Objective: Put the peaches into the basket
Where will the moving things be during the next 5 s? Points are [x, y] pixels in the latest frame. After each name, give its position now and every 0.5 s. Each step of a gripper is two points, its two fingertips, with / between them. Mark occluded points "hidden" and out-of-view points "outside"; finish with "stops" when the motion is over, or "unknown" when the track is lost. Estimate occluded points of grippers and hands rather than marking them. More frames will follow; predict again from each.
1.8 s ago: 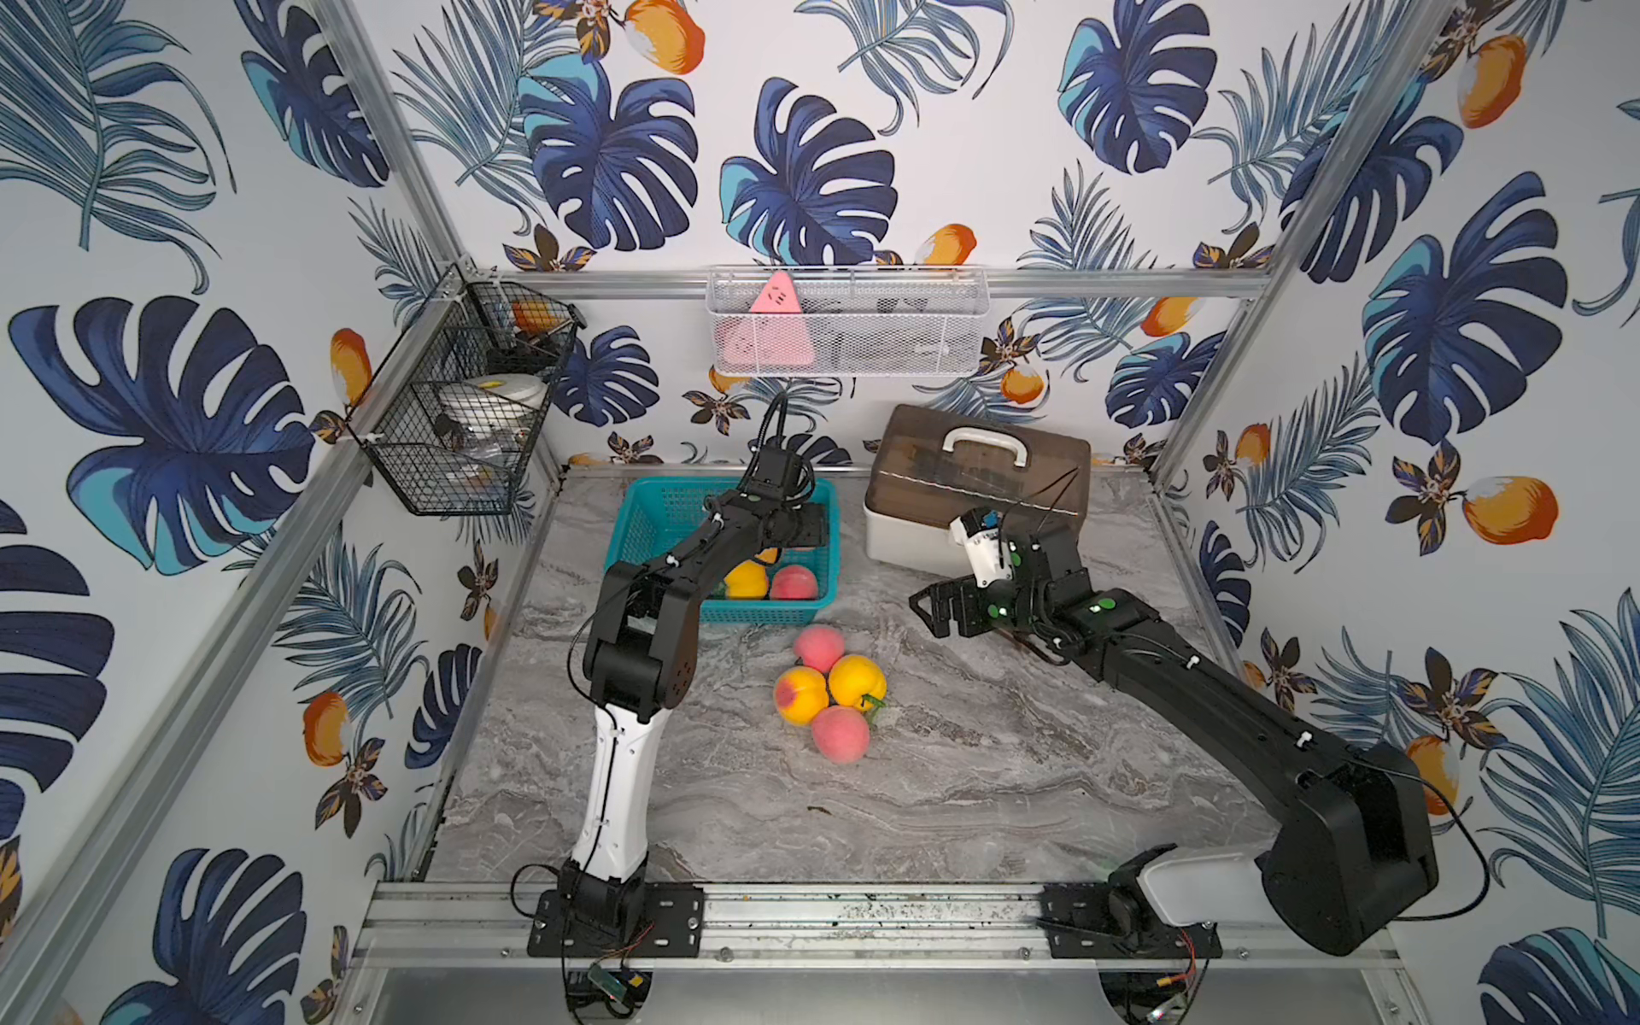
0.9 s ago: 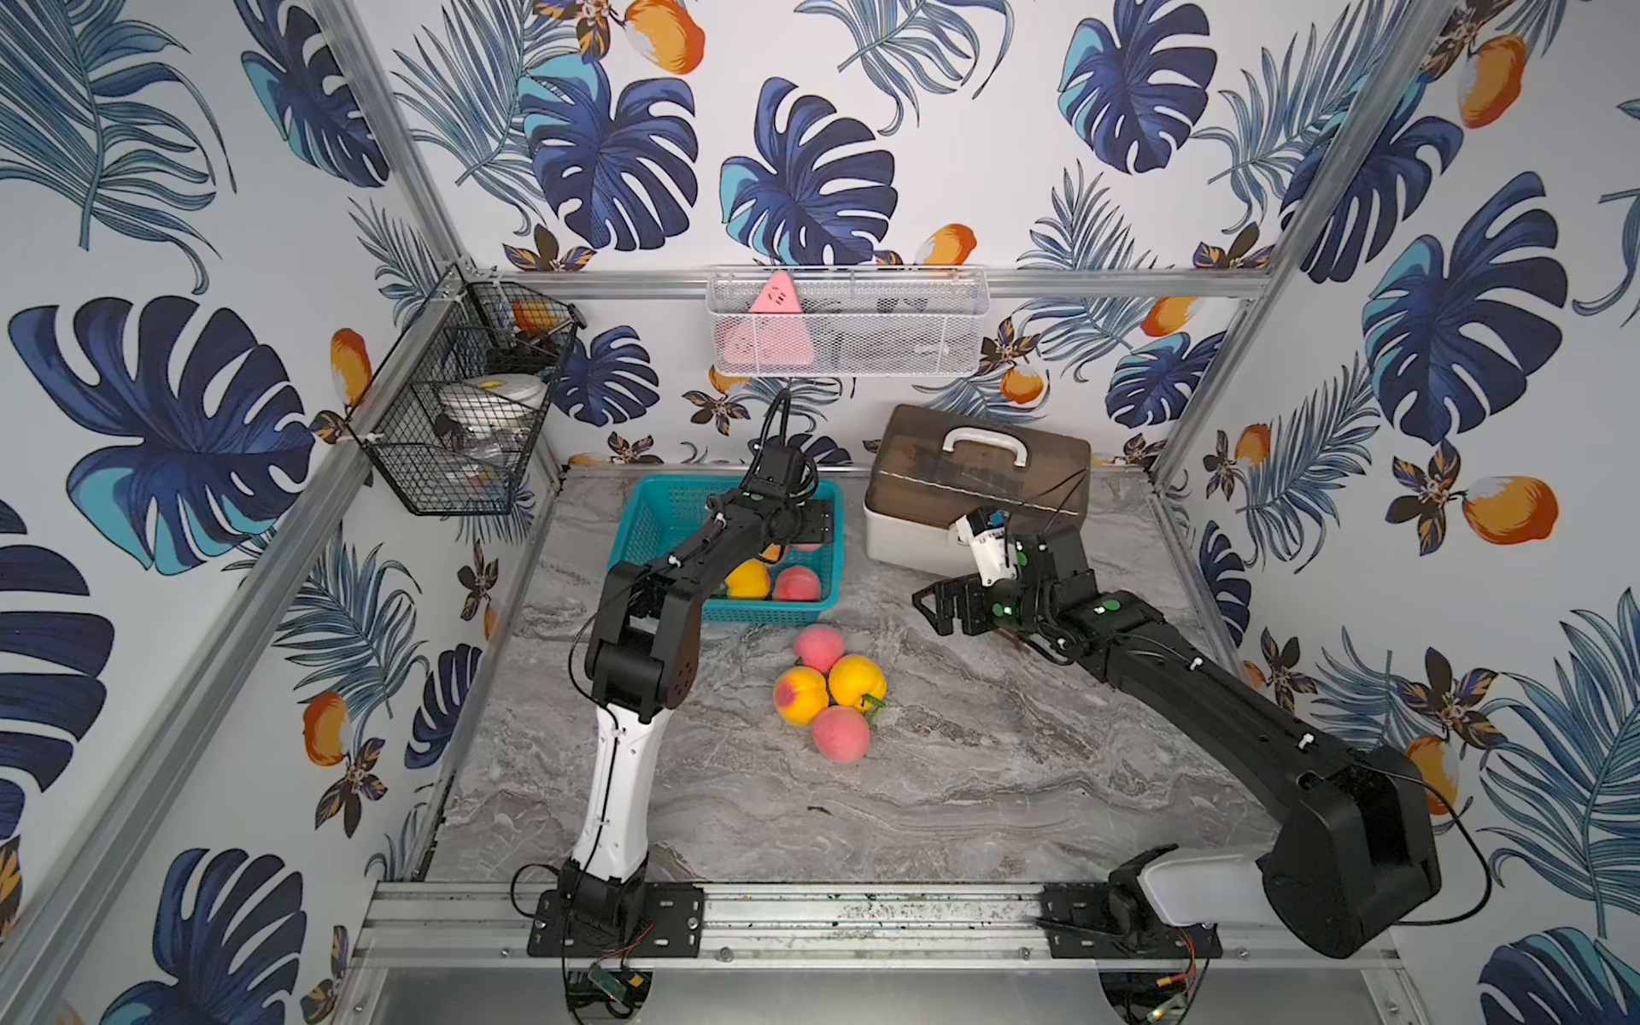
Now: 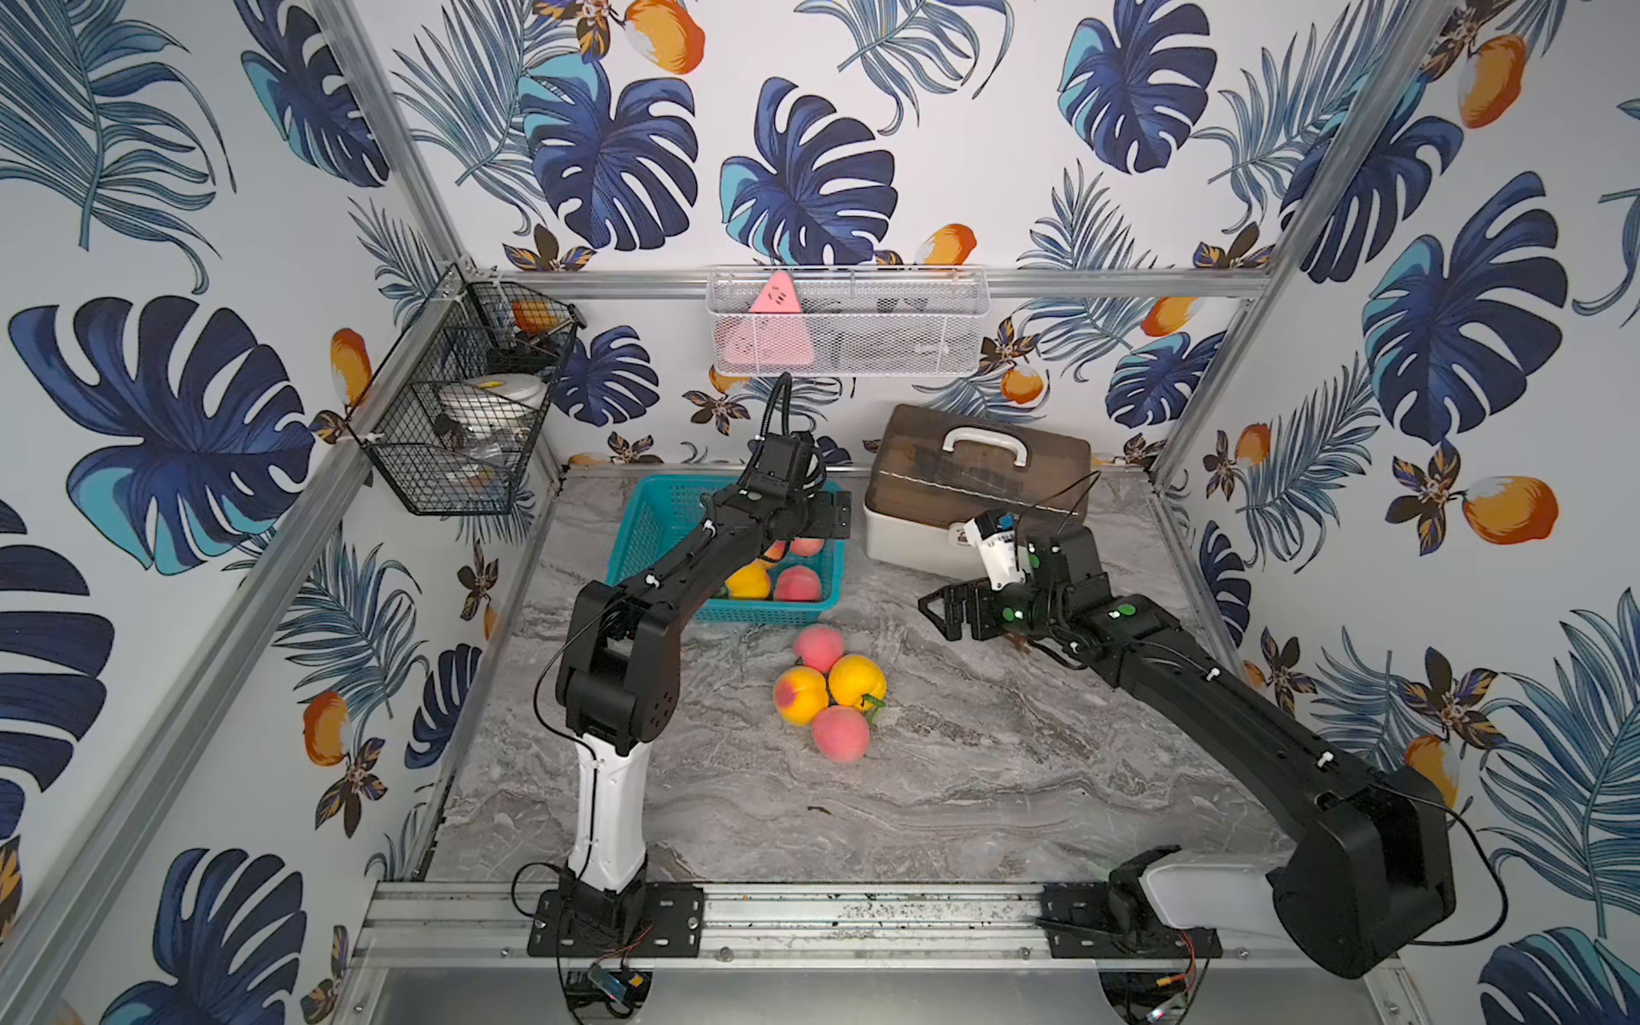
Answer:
robot's left gripper: [793, 512]/[849, 514] [790, 552]/[851, 560] [751, 657]/[814, 667] [746, 707]/[809, 713] [740, 728]/[802, 731] [736, 733]/[798, 735] [738, 733]/[799, 734] [738, 734]/[799, 734] [739, 734]/[800, 734] [768, 728]/[825, 728] [801, 728]/[853, 728]
robot's right gripper: [920, 605]/[971, 592] [886, 680]/[934, 653] [868, 754]/[918, 717] [839, 759]/[889, 723] [818, 756]/[866, 719] [808, 753]/[857, 715] [812, 755]/[858, 719] [822, 761]/[862, 730] [826, 758]/[861, 731] [836, 761]/[867, 729] [838, 755]/[869, 719]

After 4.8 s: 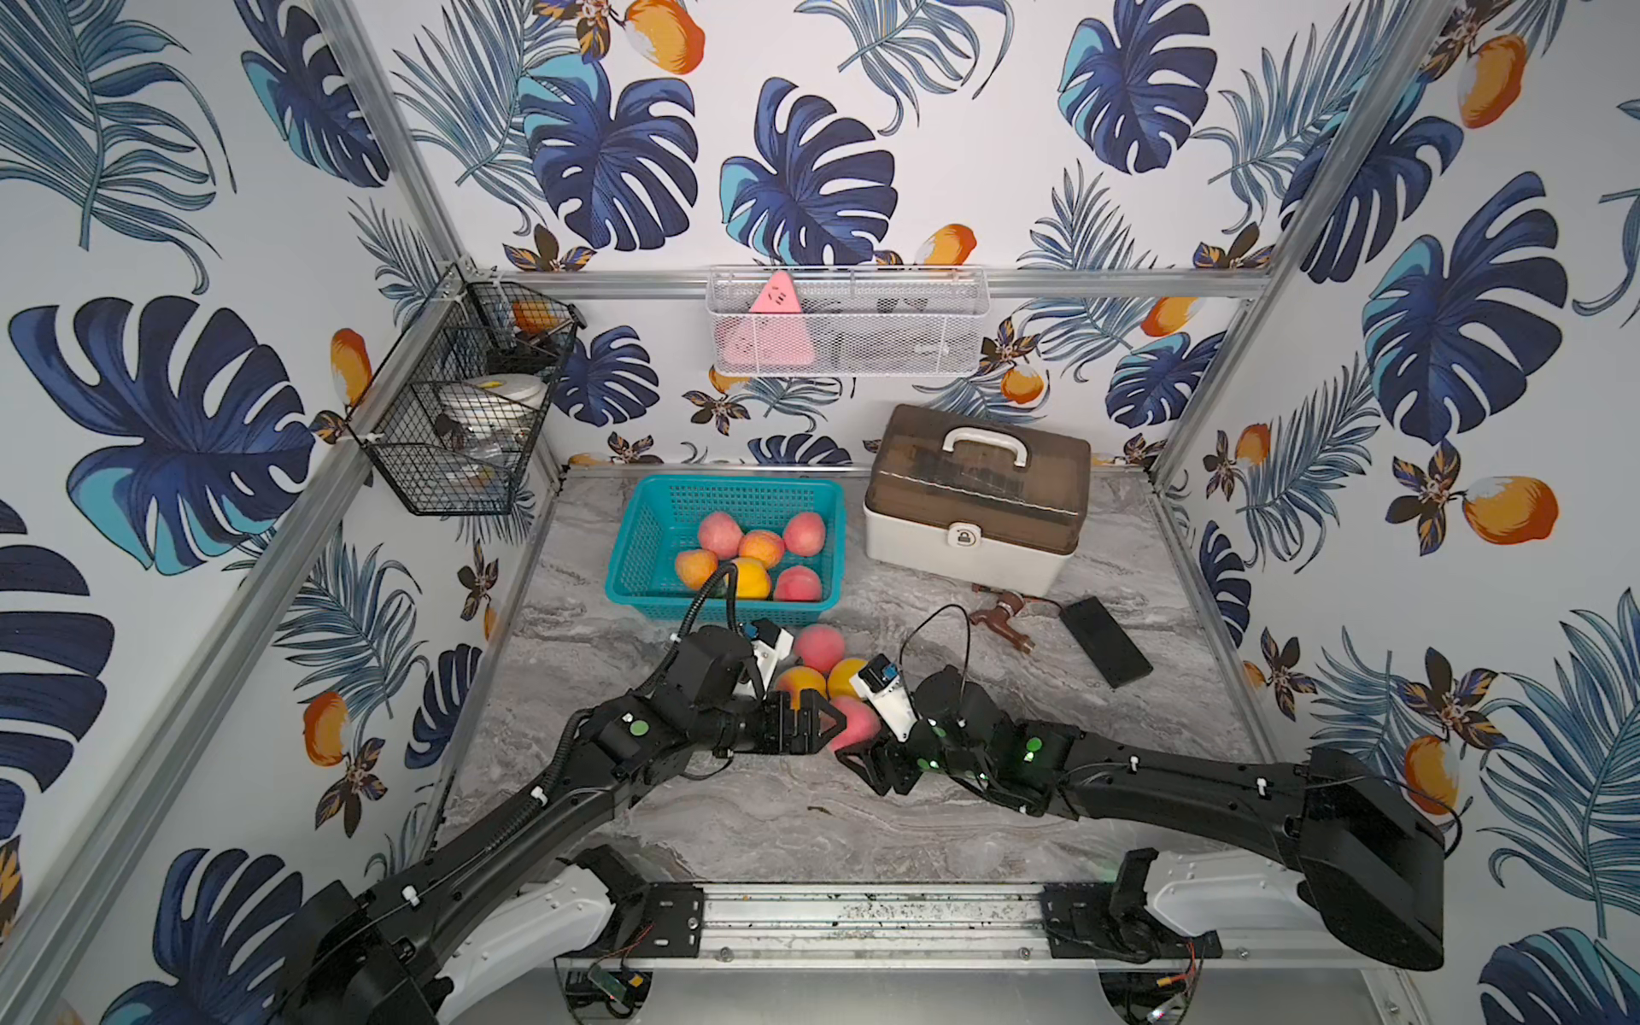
pink peach: [853, 725] [859, 723] [864, 723] [868, 721] [857, 691] [831, 639] [787, 573] [754, 534] [729, 527] [717, 526] [706, 525]
robot's left gripper: [793, 725]/[846, 724] [814, 732]/[866, 734] [829, 729]/[878, 733] [838, 732]/[880, 734] [840, 718]/[880, 721] [803, 642]/[846, 642] [764, 580]/[808, 577] [735, 538]/[778, 534] [704, 533]/[747, 528] [682, 523]/[725, 520] [661, 522]/[703, 519]
robot's right gripper: [838, 756]/[869, 720] [838, 753]/[866, 715] [843, 755]/[871, 715] [847, 753]/[875, 713] [838, 752]/[875, 699] [852, 684]/[899, 641] [863, 625]/[914, 596] [838, 594]/[889, 566] [845, 595]/[895, 568] stops

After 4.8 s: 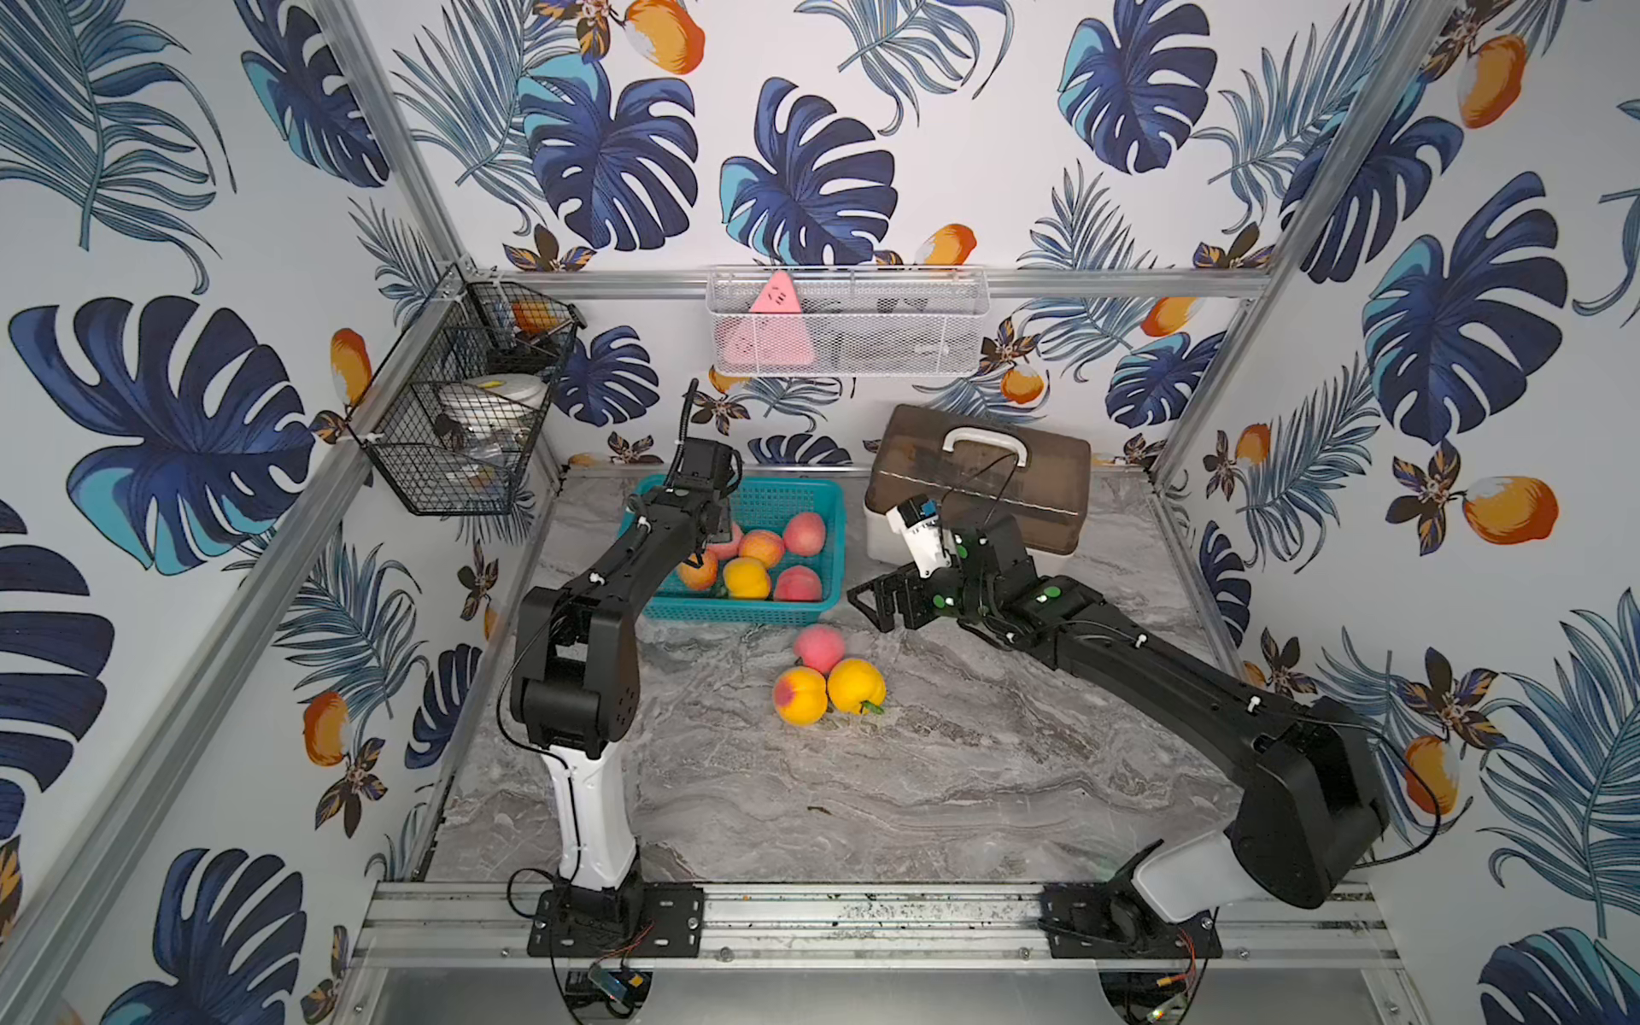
pink peach: [710, 525] [701, 525] hidden hidden hidden hidden hidden [676, 538] stops
robot's left gripper: [667, 523]/[709, 521] [659, 522]/[700, 520] [657, 526]/[697, 525] [657, 532]/[697, 531] [652, 534]/[699, 531] [647, 515]/[696, 512] [690, 532]/[750, 530] [733, 570]/[798, 573] [744, 631]/[808, 637] [760, 670]/[819, 676] [768, 676]/[825, 681]
robot's right gripper: [850, 595]/[898, 573] [858, 594]/[906, 573] [859, 593]/[908, 573] [858, 592]/[906, 572] [857, 591]/[905, 571] [861, 597]/[909, 577] [873, 637]/[922, 618] [863, 683]/[914, 659] [853, 686]/[903, 664] [840, 690]/[889, 669] [835, 696]/[883, 675]

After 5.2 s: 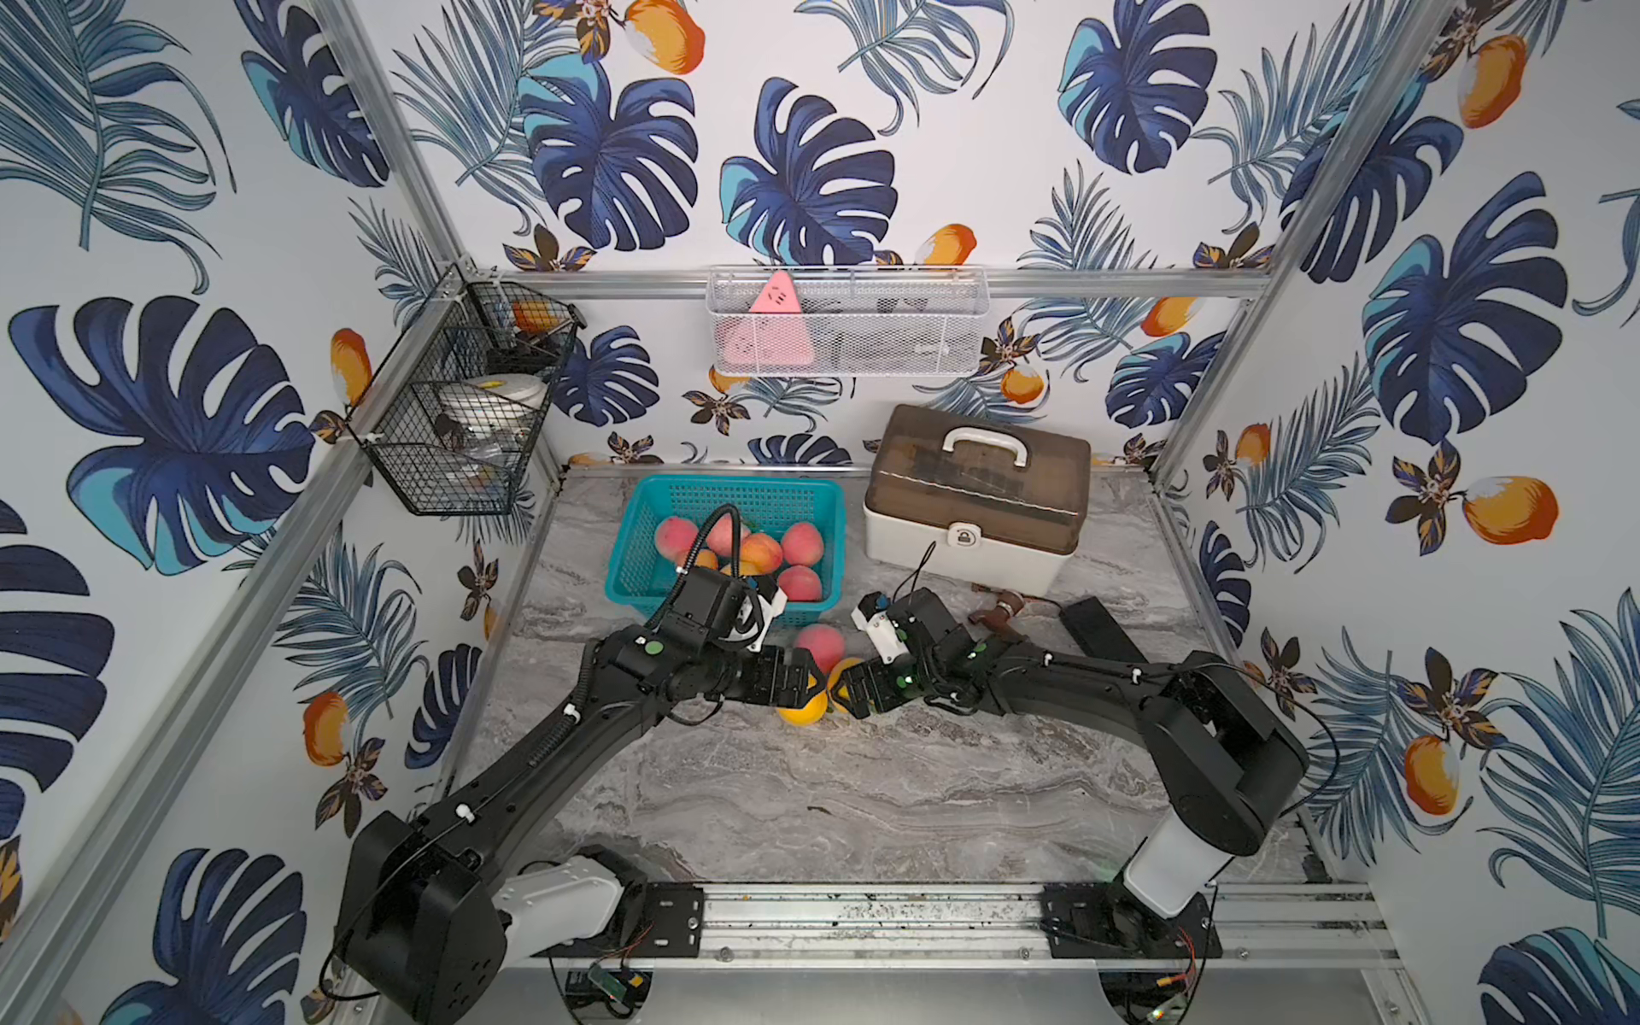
yellow peach with leaf: [856, 684] [860, 685] [864, 686] [872, 679] [880, 668] [884, 662] [885, 660] [885, 657] [865, 637] [804, 592] [753, 571]
robot's left gripper: [768, 679]/[825, 685] [770, 678]/[826, 683] [773, 676]/[829, 680] [801, 669]/[851, 666] [819, 664]/[866, 660] [842, 666]/[888, 665] [860, 669]/[902, 668] [862, 666]/[898, 665] [844, 642]/[881, 642] [780, 593]/[822, 595] [716, 570]/[762, 572]
robot's right gripper: [833, 695]/[881, 675] [835, 699]/[877, 681] [844, 701]/[882, 684] [855, 702]/[890, 673] [864, 692]/[899, 655] [860, 685]/[896, 644] [860, 687]/[897, 644] [859, 686]/[897, 641] [854, 688]/[898, 636] [853, 645]/[901, 603] [851, 628]/[902, 591]

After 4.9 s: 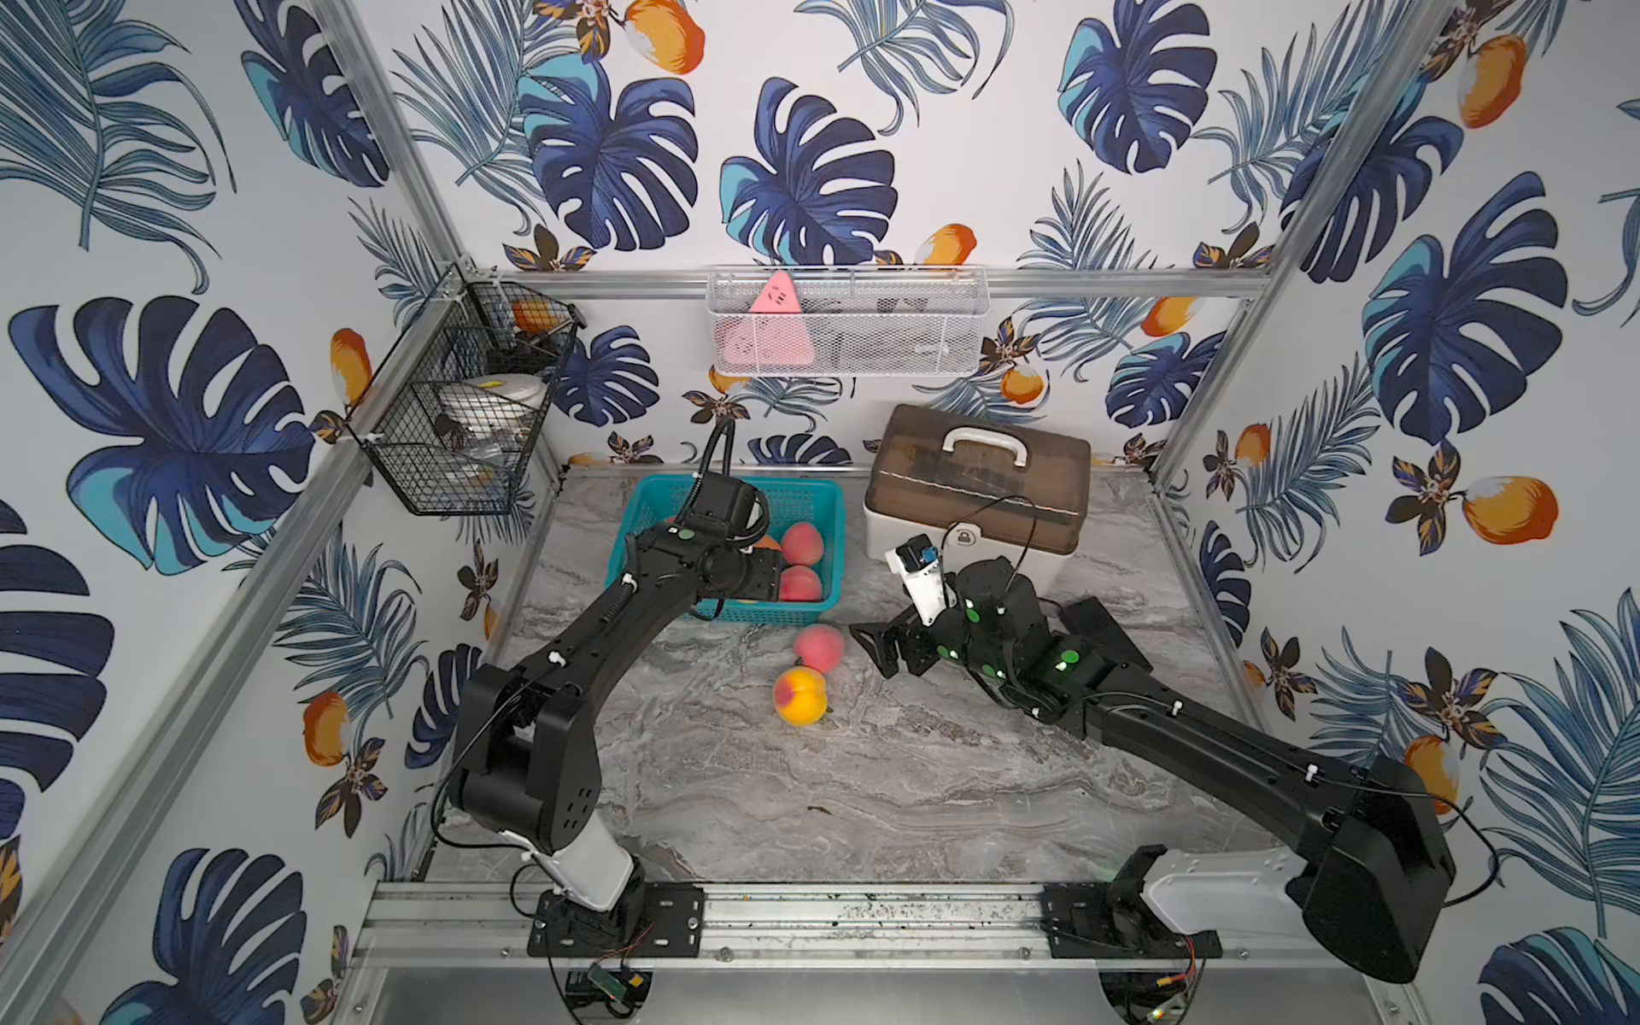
yellow peach with leaf: [753, 571] hidden hidden hidden hidden [687, 569] [687, 571] [703, 579] stops
robot's left gripper: [730, 577]/[775, 580] [693, 554]/[740, 556] [677, 541]/[723, 545] [655, 550]/[700, 553] [641, 559]/[685, 560] [656, 562]/[701, 563] [654, 566]/[700, 568] [682, 575]/[727, 576] [688, 596]/[732, 597] [686, 593]/[736, 594] [679, 577]/[737, 578]

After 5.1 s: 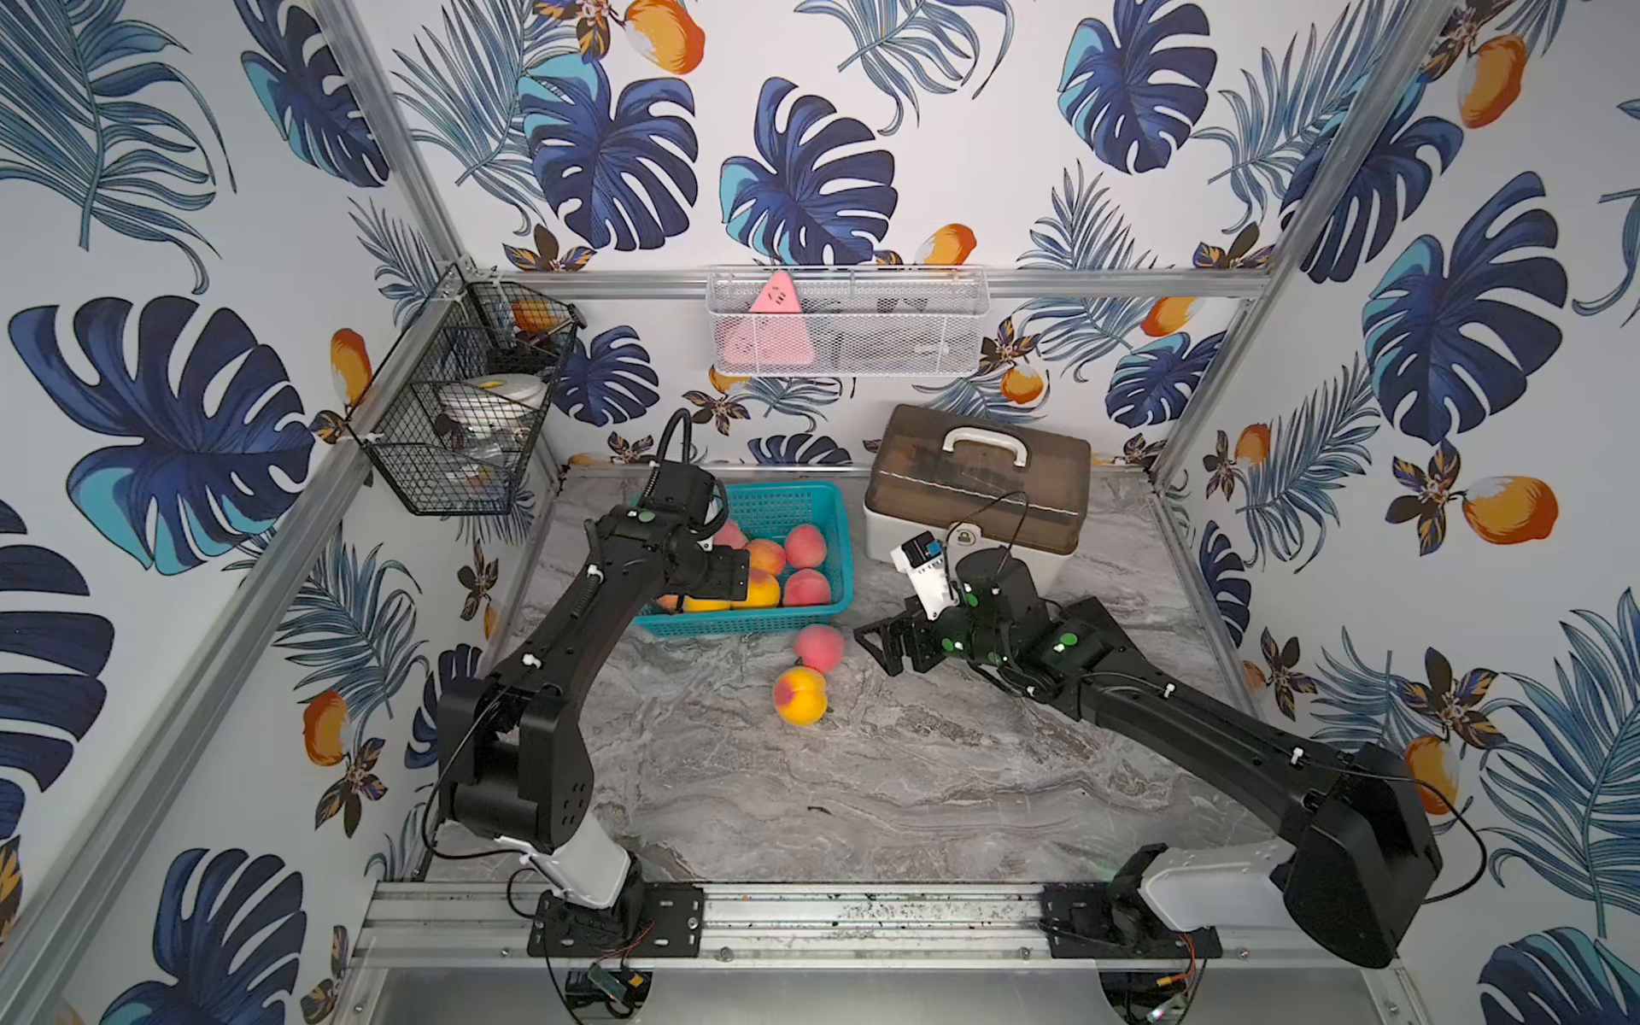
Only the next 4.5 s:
yellow peach with red blush: [799, 694] [799, 694] [799, 694] [799, 694] [801, 695] [803, 696] [805, 694] [810, 669] [815, 623] [805, 584]
robot's left gripper: [681, 583]/[742, 585] [735, 661]/[799, 668] [758, 694]/[819, 698] [765, 698]/[824, 700] [773, 698]/[831, 699] [780, 703]/[831, 704] [785, 698]/[829, 699] [786, 676]/[832, 679] [792, 626]/[840, 630] [776, 579]/[821, 579]
robot's right gripper: [856, 634]/[905, 605] [856, 696]/[902, 671] [856, 741]/[891, 701] [851, 759]/[875, 710] [845, 750]/[869, 703] [843, 740]/[870, 695] [846, 734]/[874, 690] [846, 699]/[877, 656] [841, 643]/[874, 603] [831, 601]/[865, 568]

